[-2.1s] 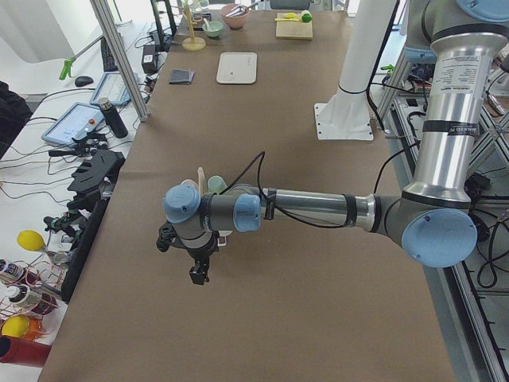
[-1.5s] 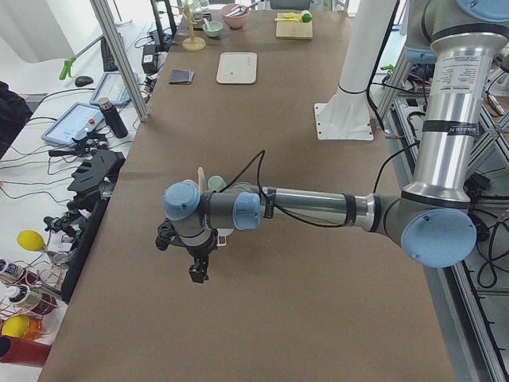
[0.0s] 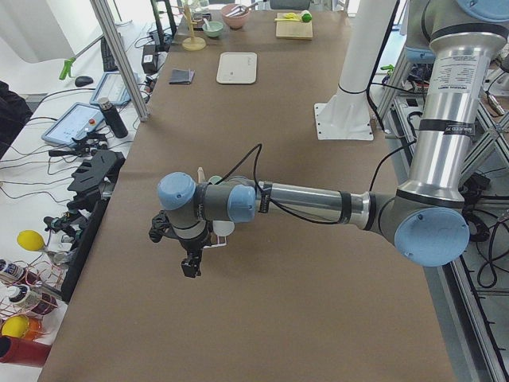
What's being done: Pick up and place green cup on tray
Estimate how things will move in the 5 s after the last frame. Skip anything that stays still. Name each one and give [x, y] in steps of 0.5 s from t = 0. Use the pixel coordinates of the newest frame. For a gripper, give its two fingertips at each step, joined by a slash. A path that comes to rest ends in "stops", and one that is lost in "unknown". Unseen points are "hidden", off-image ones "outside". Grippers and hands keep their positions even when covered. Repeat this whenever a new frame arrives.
robot's left gripper: [198, 273]/[209, 247] [193, 272]/[204, 245] [192, 268]/[204, 243] [190, 260]/[202, 235] [196, 222]/[209, 201] [207, 179]/[222, 163] [229, 160]/[246, 148] [246, 152]/[266, 146] [252, 148]/[272, 146] [252, 145]/[272, 150] [245, 150]/[264, 161]
robot's right gripper: [266, 2]/outside [265, 1]/outside [264, 8]/[262, 4] [253, 20]/[250, 16] [248, 30]/[245, 27] [244, 41]/[242, 38] [243, 48]/[242, 44] [242, 52]/[242, 49] stops

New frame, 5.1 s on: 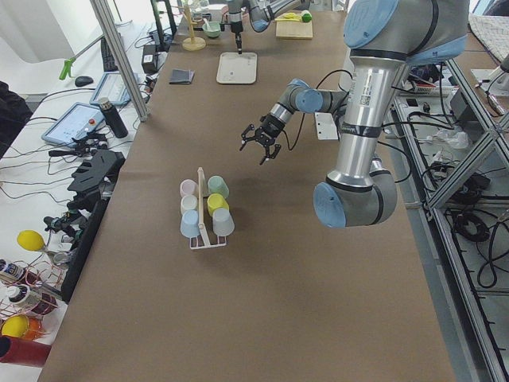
cream rectangular tray: [237, 68] [237, 68] [237, 68] [237, 69] [238, 70] [235, 81] [231, 94] [228, 107] [234, 113] [240, 119] [243, 122]
robot's left gripper: [240, 152]/[258, 165] [232, 162]/[247, 179] [232, 165]/[245, 183] [230, 165]/[240, 182] [230, 170]/[240, 188] [230, 174]/[239, 191] [228, 174]/[237, 191] [225, 171]/[234, 189] [223, 171]/[231, 189] [222, 174]/[229, 191] [220, 178]/[228, 195]
robot's right gripper: [241, 55]/[241, 53] [241, 55]/[240, 53] [239, 55]/[239, 54] [239, 55]/[239, 54] [236, 55]/[236, 55] [232, 58]/[232, 58] [232, 74]/[232, 74] [232, 88]/[232, 88] [239, 98]/[239, 98] [243, 100]/[243, 100] [241, 97]/[241, 96]

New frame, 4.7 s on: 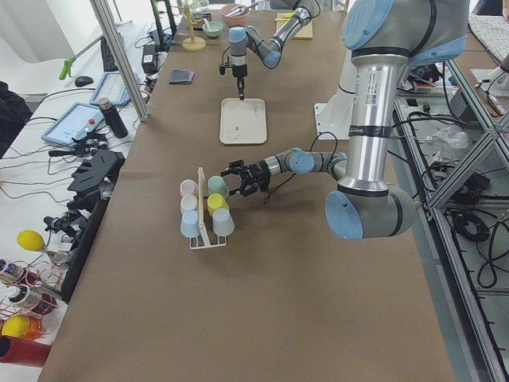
green cup: [218, 187] [218, 187] [218, 187] [218, 187] [218, 187] [217, 187] [216, 186] [216, 183] [216, 180] [216, 176] [217, 172]
robot's left gripper: [221, 176]/[229, 193] [219, 179]/[227, 196] [216, 179]/[224, 197] [213, 180]/[221, 198] [212, 180]/[220, 198] [211, 181]/[219, 198] [210, 183]/[216, 196] [210, 180]/[216, 193] [209, 176]/[215, 189] [210, 171]/[215, 185] [211, 166]/[216, 179]
robot's right gripper: [243, 100]/[243, 99] [237, 93]/[237, 90] [223, 65]/[222, 58] [228, 34]/[226, 26] [243, 15]/[242, 7] [261, 7]/outside [262, 7]/outside [261, 8]/[260, 1] stops

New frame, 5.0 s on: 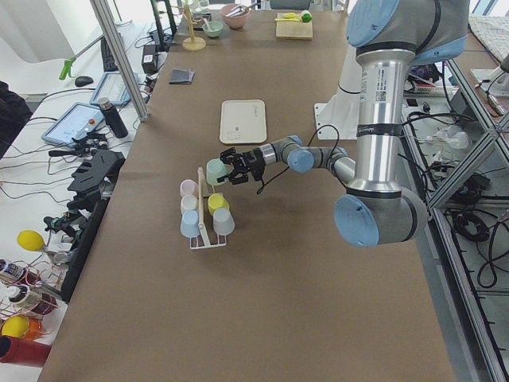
green cup: [216, 172] [222, 163] [229, 155] [232, 149] [236, 144] [240, 141] [246, 137] [249, 125] [251, 107] [250, 96] [244, 96]
robot's left gripper: [211, 166]/[216, 180] [212, 154]/[216, 169] [222, 147]/[225, 164] [226, 139]/[229, 156] [229, 133]/[233, 149] [234, 143]/[243, 153] [241, 141]/[251, 144] [242, 125]/[252, 124] [246, 107]/[257, 104] [247, 94]/[258, 90] [245, 98]/[254, 92]

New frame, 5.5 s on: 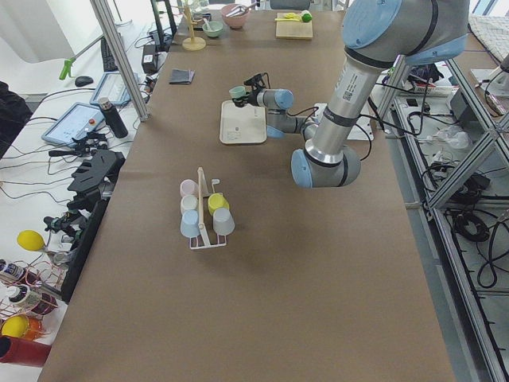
green cup: [238, 96] [235, 101] [234, 105] [234, 108] [236, 111] [238, 113] [239, 115] [239, 115] [239, 115] [239, 115] hidden
robot's left gripper: [234, 100]/[243, 94] [230, 103]/[239, 98] [229, 109]/[238, 103] [229, 111]/[238, 105] [231, 112]/[242, 104] [233, 108]/[245, 100] [230, 87]/[243, 78] [200, 72]/[215, 63] [199, 80]/[213, 68] [201, 103]/[214, 91] [186, 125]/[201, 111]

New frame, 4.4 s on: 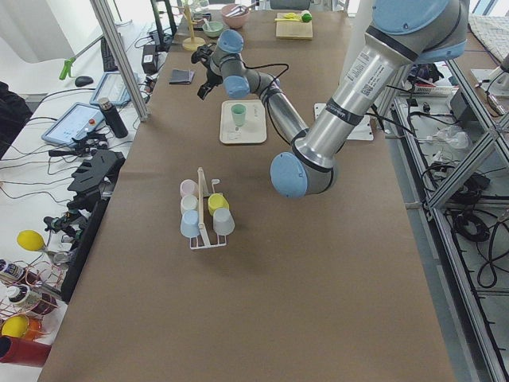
robot's left gripper: [202, 98]/[215, 85] [188, 123]/[203, 109] [172, 151]/[189, 135] [172, 206]/[188, 185] [190, 269]/[204, 242] [214, 299]/[225, 269] [213, 298]/[224, 269] [208, 290]/[221, 262] [208, 289]/[221, 260] [210, 295]/[223, 266] [210, 299]/[223, 270]

